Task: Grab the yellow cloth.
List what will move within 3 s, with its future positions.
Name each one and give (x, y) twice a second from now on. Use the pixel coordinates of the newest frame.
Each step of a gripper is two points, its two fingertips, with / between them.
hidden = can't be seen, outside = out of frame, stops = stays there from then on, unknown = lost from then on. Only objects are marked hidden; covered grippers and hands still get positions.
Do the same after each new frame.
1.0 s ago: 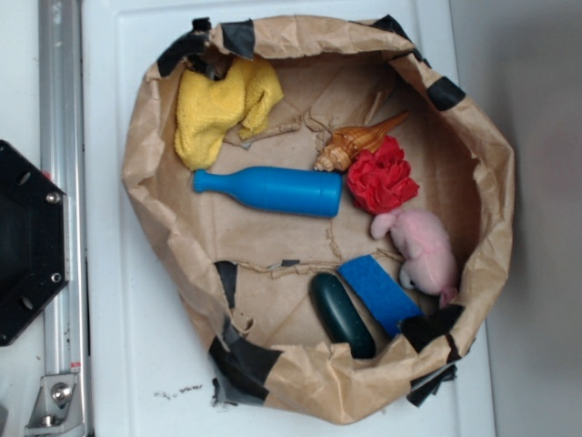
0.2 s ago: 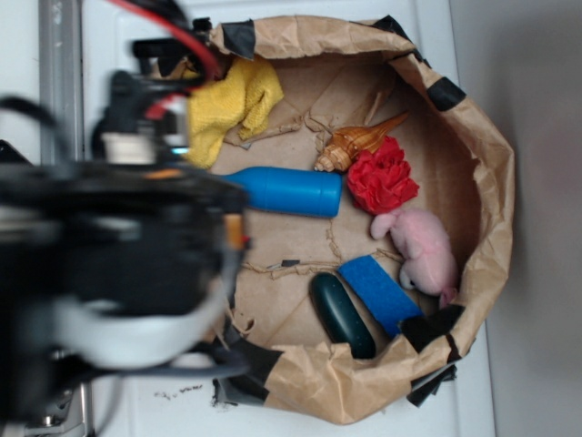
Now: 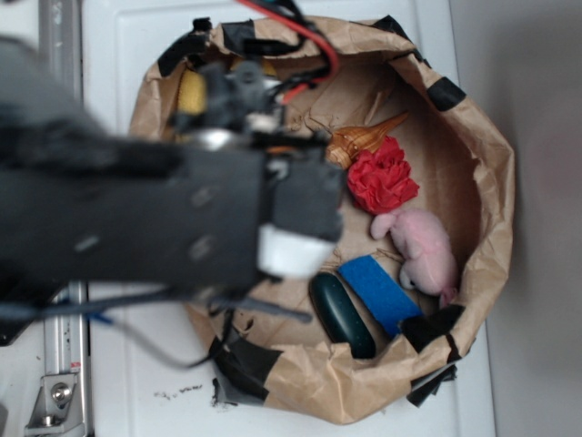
blue plastic bottle: hidden hidden (276, 189) (280, 193) (289, 198) stops
robot's right gripper: (249, 101)/(248, 207) (283, 76)/(264, 159) (240, 51)/(218, 129) (220, 76)/(196, 150) (224, 79)/(204, 144) (210, 90)/(201, 133) (215, 111)/(210, 139)

